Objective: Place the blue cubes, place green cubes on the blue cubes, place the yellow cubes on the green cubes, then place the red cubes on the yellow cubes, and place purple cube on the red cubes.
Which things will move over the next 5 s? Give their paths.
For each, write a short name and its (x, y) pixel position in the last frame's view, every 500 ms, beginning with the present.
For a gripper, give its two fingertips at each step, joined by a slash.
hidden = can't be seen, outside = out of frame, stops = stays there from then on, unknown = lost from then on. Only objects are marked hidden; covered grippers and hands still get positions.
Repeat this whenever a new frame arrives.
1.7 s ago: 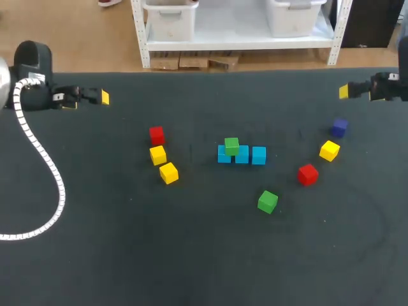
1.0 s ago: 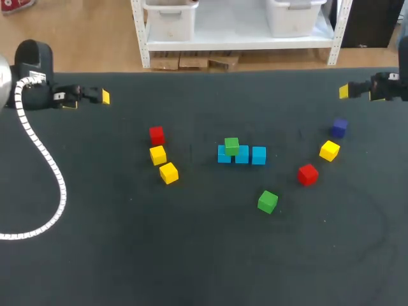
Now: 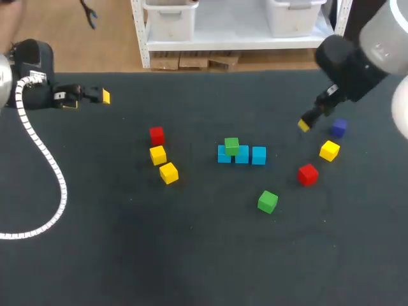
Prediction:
green cube: (268, 202) (268, 202) (268, 202) (268, 200) (270, 196) (277, 182) (288, 158) (285, 146) (274, 145) (263, 143) (256, 145)
robot's right gripper: (305, 125)/(330, 106) (287, 171)/(305, 147) (270, 198)/(285, 172) (265, 208)/(277, 182) (268, 204)/(276, 189) (275, 192)/(280, 183) (292, 161)/(297, 152) (285, 144)/(288, 134) (271, 141)/(271, 131) (265, 148)/(264, 138) (257, 149)/(255, 140)

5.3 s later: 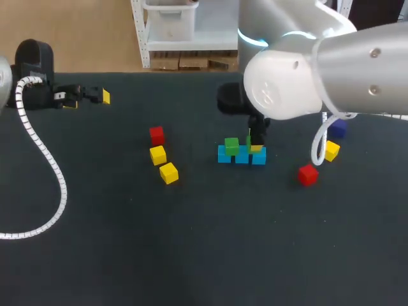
robot's right gripper: (256, 148)/(255, 139) (256, 149)/(254, 140) (256, 150)/(254, 141) (256, 150)/(254, 142) (255, 156)/(253, 137) (267, 135)/(269, 109) (293, 133)/(300, 107) (316, 142)/(327, 118) (322, 146)/(334, 122) (322, 144)/(335, 122) (313, 131)/(330, 112)

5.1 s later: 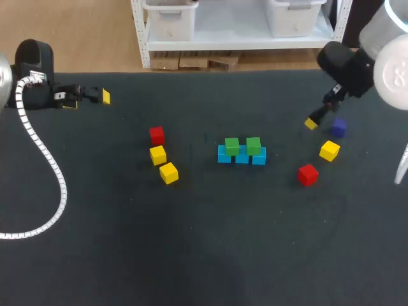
yellow cube: (169, 173) (169, 173) (169, 173) (169, 173) (169, 173) (169, 173) (169, 173) (169, 173) (170, 170) (176, 155) (182, 139)
robot's left gripper: (76, 104)/(106, 100) (76, 104)/(106, 100) (76, 104)/(106, 100) (83, 100)/(114, 104) (137, 131)/(164, 152) (154, 145)/(173, 172) (161, 152)/(179, 177) (161, 159)/(179, 184) (163, 164)/(176, 180) (170, 163)/(175, 173) (182, 135)/(183, 146)
robot's right gripper: (311, 126)/(328, 108) (305, 114)/(323, 94) (306, 117)/(324, 98) stops

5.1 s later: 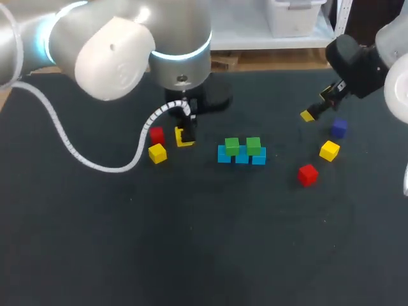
yellow cube: (184, 136) (205, 135) (226, 133) (241, 132) (244, 132) (244, 132) (243, 132) (242, 133) (239, 141) (233, 141) (228, 141)
robot's left gripper: (185, 130)/(186, 141) (219, 125)/(218, 137) (239, 127)/(238, 138) (246, 125)/(245, 136) (249, 126)/(249, 136) (248, 127)/(249, 137) (247, 126)/(248, 136) (247, 127)/(247, 136) (247, 119)/(249, 142) (238, 100)/(245, 128) (209, 80)/(222, 106)

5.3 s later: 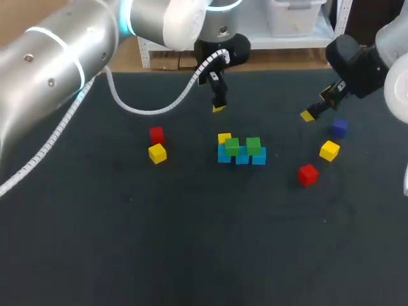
green cube: (232, 147) (232, 147) (232, 147) (232, 147) (232, 147) (232, 147) (232, 147) (235, 143) (239, 136) (244, 129) (244, 129)
blue cube: (224, 154) (224, 154) (224, 154) (224, 154) (224, 154) (224, 154) (224, 154) (226, 156) (228, 159) (230, 162) (230, 162)
robot's left gripper: (203, 83)/(217, 108) (203, 97)/(209, 121) (205, 110)/(207, 133) (210, 118)/(211, 141) (210, 125)/(213, 148) (208, 122)/(212, 145) (212, 120)/(215, 143) (214, 119)/(217, 143) (215, 120)/(218, 144) (215, 120)/(218, 143) (217, 127)/(219, 139)

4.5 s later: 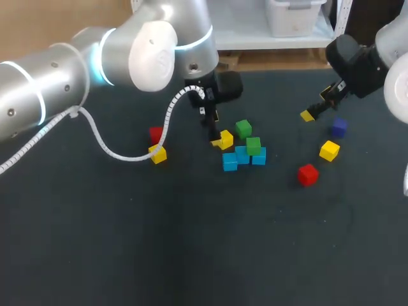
robot's left gripper: (215, 120)/(218, 143) (217, 127)/(219, 139) (213, 121)/(217, 132) (198, 110)/(210, 134) (173, 100)/(191, 124) (165, 103)/(185, 128) (157, 105)/(178, 129) (155, 108)/(175, 132) (157, 107)/(179, 129) (180, 126)/(194, 156) (204, 138)/(212, 170)

